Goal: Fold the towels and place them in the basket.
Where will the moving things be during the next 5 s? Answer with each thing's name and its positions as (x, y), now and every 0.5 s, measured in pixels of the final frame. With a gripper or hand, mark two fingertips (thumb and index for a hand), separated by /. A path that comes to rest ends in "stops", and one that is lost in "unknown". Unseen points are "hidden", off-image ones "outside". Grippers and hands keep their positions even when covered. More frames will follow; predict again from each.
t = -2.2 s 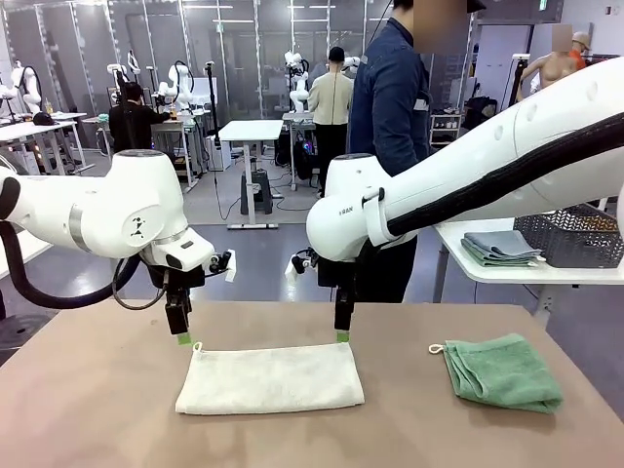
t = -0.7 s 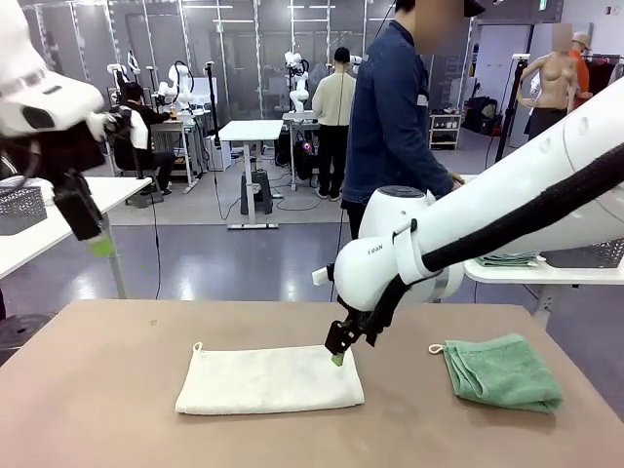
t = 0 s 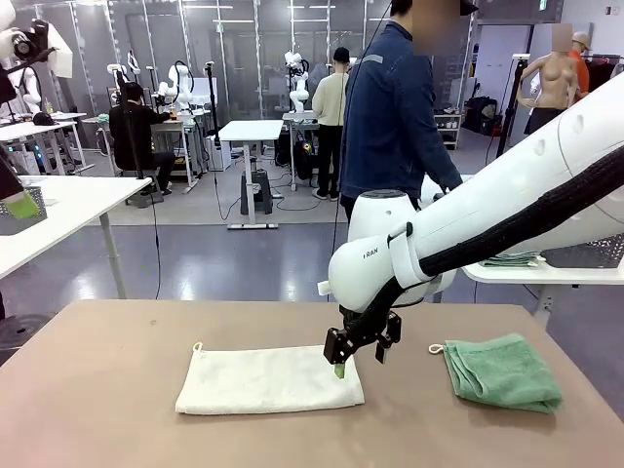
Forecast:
white towel: (270, 380) (270, 380) (270, 380) (271, 380) (272, 380) (273, 380) (285, 380) (316, 379) (346, 378) (338, 380) (331, 382)
hand on the left: outside (458, 188)/(465, 196) outside outside outside outside outside outside (423, 280)/(417, 291) (481, 266)/(474, 278) (523, 255)/(516, 267)
robot's left gripper: (28, 214)/(6, 167) (39, 222)/(20, 178) stops
robot's right gripper: (378, 363)/(340, 376) (376, 364)/(337, 375) (372, 367)/(330, 369) (368, 375)/(327, 375) (353, 379)/(332, 379) (338, 378)/(335, 378) (348, 379)/(348, 379) (418, 353)/(418, 353) (384, 336)/(384, 336) (342, 348)/(342, 348) (324, 358)/(321, 358)

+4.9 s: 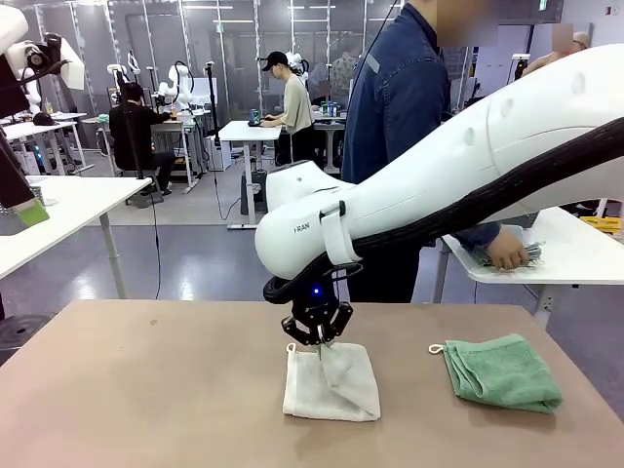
stack of gray and green towels: (501, 248) (498, 245) (498, 236) (502, 220) hidden hidden hidden hidden hidden hidden hidden
hand on the left: (527, 255)/(520, 267) (510, 252)/(503, 265) (500, 250)/(492, 263) outside outside outside outside outside outside outside outside
robot's right gripper: (325, 357)/(324, 357) (327, 350)/(306, 356) (327, 352)/(293, 359) (329, 352)/(288, 361) (329, 352)/(288, 361) (332, 351)/(290, 359) (392, 350)/(346, 347) (406, 373)/(366, 360) (390, 385)/(354, 369) (370, 391)/(338, 374) (354, 391)/(339, 382)

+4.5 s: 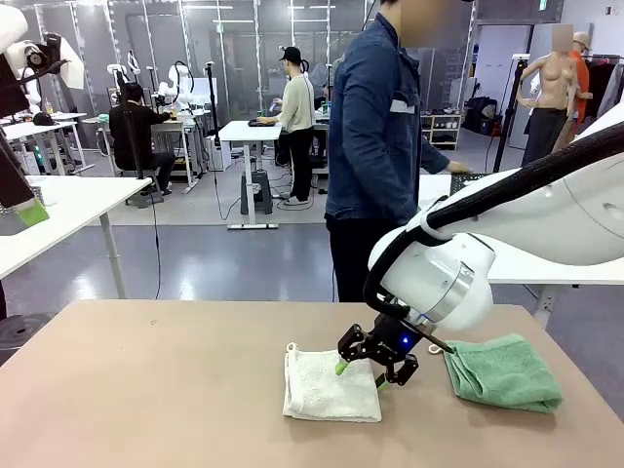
white towel: (331, 384) (325, 385) (322, 387) (323, 389) (324, 390) (367, 373) (413, 356) (467, 340) (492, 345) (507, 360) (517, 372)
hand on the left: outside outside outside (384, 262)/(376, 272) (392, 254)/(385, 263) (326, 254)/(321, 262) (269, 254)/(265, 262) (252, 257)/(249, 266) (275, 267)/(271, 276) (312, 275)/(308, 286) (317, 282)/(313, 292)
hand on the right: (464, 174)/(473, 173) outside outside outside outside outside (380, 256)/(382, 263) (356, 260)/(358, 267) (380, 265)/(383, 272) (411, 276)/(414, 284) (419, 283)/(421, 291)
robot's right gripper: (370, 391)/(338, 374) (354, 391)/(339, 382) (345, 390)/(344, 390) (348, 392)/(348, 391) (348, 392)/(347, 392) (364, 362)/(363, 362) (418, 329)/(417, 329) (470, 316)/(469, 315) (494, 325)/(493, 325) (517, 348)/(513, 347) (549, 344)/(523, 345)

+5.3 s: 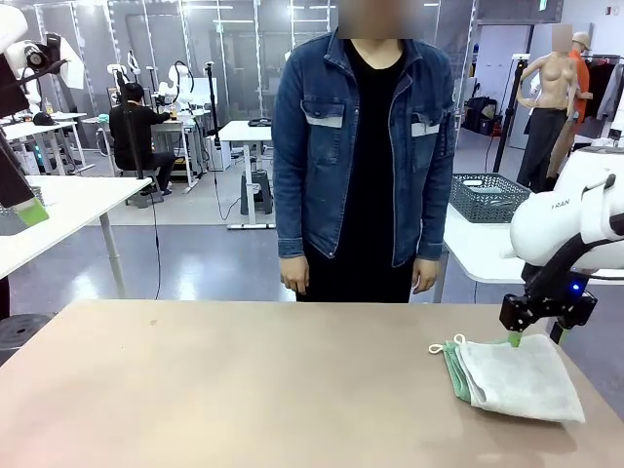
white towel: (521, 378) (521, 378) (521, 378) (521, 378) (521, 378) (515, 370) (509, 362) (489, 343) (459, 281) (457, 206) (481, 168)
green towel: (501, 373) (501, 373) (501, 373) (501, 373) (501, 373) (500, 371) (498, 369) (481, 352) (455, 292) (452, 218) (476, 181)
hand on the left: (307, 285)/(303, 294) (301, 286)/(297, 295) (295, 287)/(291, 296) (292, 286)/(288, 295) (302, 278)/(297, 288) (304, 265)/(299, 275) (305, 253)/(301, 262) (297, 258)/(292, 267) (286, 283)/(281, 291) (317, 304)/(309, 312) (378, 286)/(370, 293)
hand on the right: (413, 286)/(415, 293) (409, 287)/(410, 295) (404, 288)/(406, 296) (408, 287)/(411, 295) (449, 279)/(455, 290) (478, 310)/(497, 319) (507, 342)/(538, 349) (491, 324)/(518, 330) (456, 261)/(476, 263) (444, 189)/(454, 186) (466, 153)/(472, 152)
robot's right gripper: (549, 342)/(518, 343) (547, 345)/(514, 346) (548, 344)/(514, 346) (557, 312)/(522, 315) (619, 195)/(579, 200) outside/(588, 172) outside/(589, 179) outside/(591, 178) outside outside outside

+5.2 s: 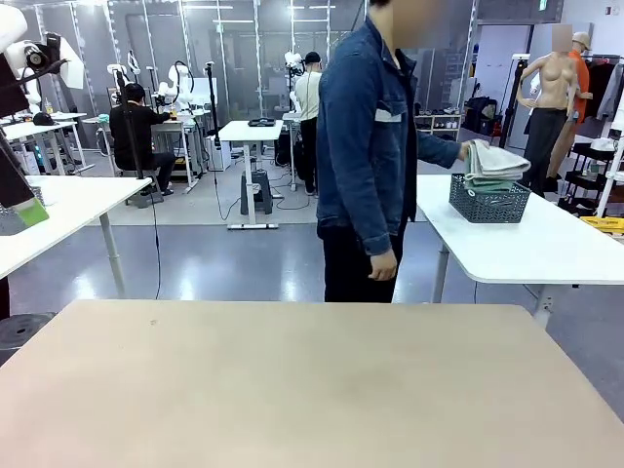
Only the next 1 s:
white towel: (495, 161) (492, 187) (490, 189)
green towel: (491, 175) (489, 197) (489, 198)
hand on the left: (395, 273)/(385, 280) (406, 261)/(395, 270) (428, 257)/(418, 266)
hand on the right: (478, 147)/(488, 148) (480, 185)/(489, 185) (456, 170)/(466, 164)

